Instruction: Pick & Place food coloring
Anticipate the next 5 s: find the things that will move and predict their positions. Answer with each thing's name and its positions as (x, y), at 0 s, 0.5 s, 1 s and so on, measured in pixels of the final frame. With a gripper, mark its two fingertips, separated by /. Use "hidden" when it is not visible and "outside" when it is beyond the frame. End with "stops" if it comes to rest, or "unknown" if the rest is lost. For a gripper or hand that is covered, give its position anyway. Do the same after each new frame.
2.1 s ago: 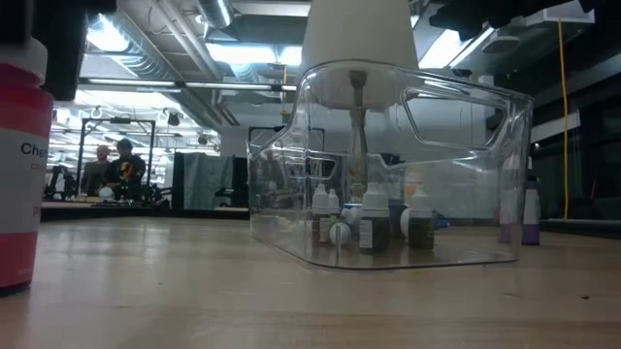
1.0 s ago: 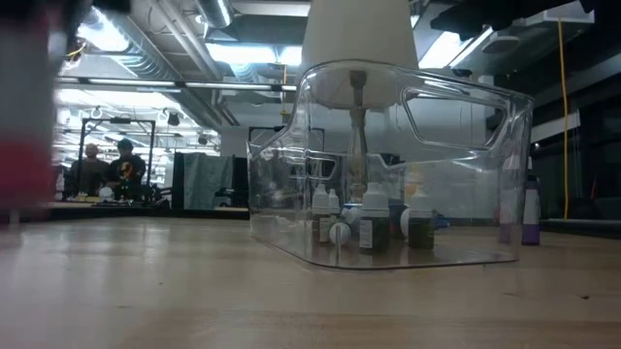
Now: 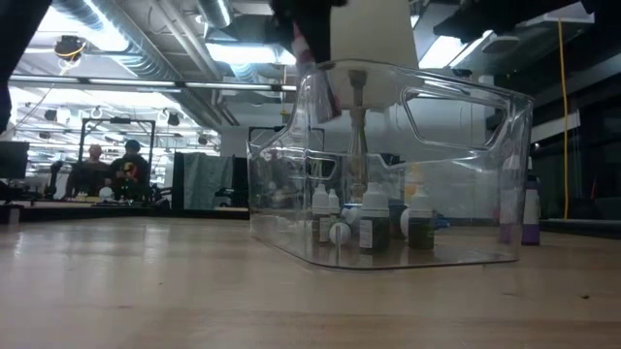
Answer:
pink food coloring bottle: (314, 77) (319, 141) (319, 170) (318, 179) stops
robot's left gripper: (315, 70)/(324, 62) (319, 132)/(326, 129) (321, 164)/(327, 165) (321, 165)/(329, 165) (324, 83)/(336, 78) outside outside outside outside (179, 45)/(176, 20) (170, 34)/(160, 11)
robot's right gripper: (443, 24)/(435, 30) (447, 32)/(438, 36) (450, 37)/(440, 41) (450, 37)/(440, 40) (454, 44)/(445, 47) (526, 60)/(496, 81) (544, 109)/(516, 126) (558, 149)/(523, 162) (505, 139)/(478, 155) (519, 147)/(490, 161) (519, 147)/(490, 161)

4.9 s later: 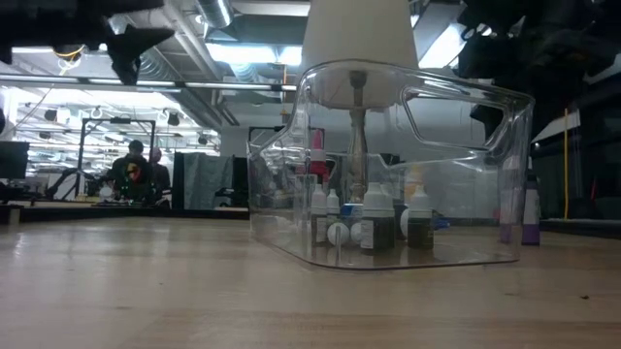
violet food coloring bottle: (525, 205) (525, 205) (525, 205) (525, 205) (525, 204) (523, 204) (520, 203) (486, 114) (453, 35) (447, 20) (452, 17)
robot's left gripper: (176, 28)/(166, 2) (166, 72)/(161, 55) (168, 87)/(159, 71) (164, 77)/(153, 60) stops
robot's right gripper: (519, 147)/(490, 161) (517, 146)/(489, 160) (518, 145)/(489, 160) (518, 145)/(489, 160) (532, 151)/(503, 165) (524, 187)/(499, 196) (522, 196)/(508, 200) (498, 131)/(484, 139) (467, 4)/(445, 22) (467, 3)/(439, 22) outside/(445, 14)

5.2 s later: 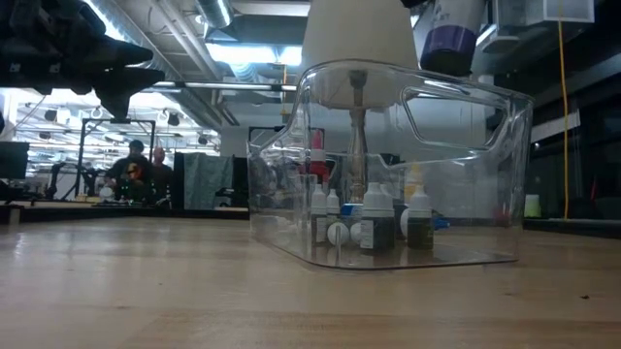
violet food coloring bottle: (455, 15) (456, 70) (458, 125) (458, 148) (457, 148) (460, 148) (467, 148) (465, 161) (463, 175) stops
robot's right gripper: outside/(444, 13) (483, 59)/(438, 70) (482, 129)/(437, 134) (486, 149)/(440, 153) (487, 148)/(436, 152) (478, 149)/(430, 154) (493, 146)/(441, 153) (494, 146)/(442, 153) (507, 144)/(431, 154) (496, 102)/(428, 115) (456, 40)/(412, 60)

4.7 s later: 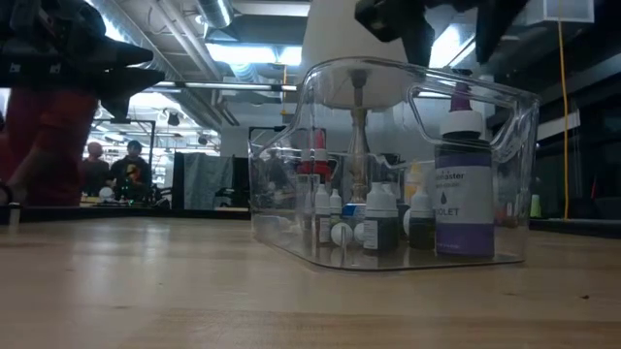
robot's right gripper: (481, 65)/(421, 83) (430, 41)/(400, 59) (430, 99)/(425, 107) (414, 121)/(418, 127) (409, 128)/(422, 134) (421, 149)/(438, 157) (407, 172)/(424, 177) (402, 182)/(418, 185) (402, 192)/(413, 194) (409, 179)/(416, 182) (454, 92)/(452, 101)

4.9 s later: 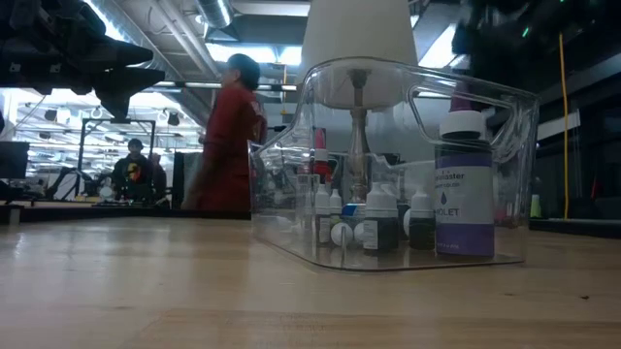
yellow food coloring bottle: hidden (437, 45) (371, 29) (378, 64) (367, 96) (356, 125) (348, 138) (343, 147) (341, 172) (341, 177) (341, 177)
robot's right gripper: (451, 117)/(452, 124) (434, 21)/(424, 39) outside/(349, 15) (380, 29)/(351, 50) (362, 75)/(334, 91) (346, 102)/(324, 115) (334, 106)/(311, 122) (336, 108)/(310, 127) (345, 77)/(316, 102) (419, 25)/(394, 45) outside/(593, 85)

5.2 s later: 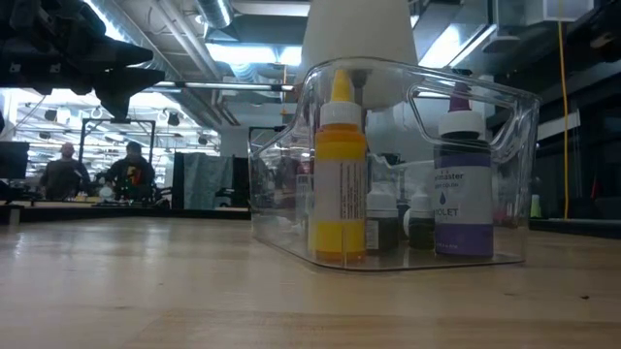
orange food coloring bottle: hidden hidden hidden hidden hidden hidden (351, 43) (291, 81) (297, 121) (297, 135) (293, 134)
robot's right gripper: outside outside outside outside outside outside (368, 38)/(349, 48) (305, 76)/(296, 83) (308, 105)/(299, 110) (307, 119)/(298, 123) (300, 113)/(291, 118)

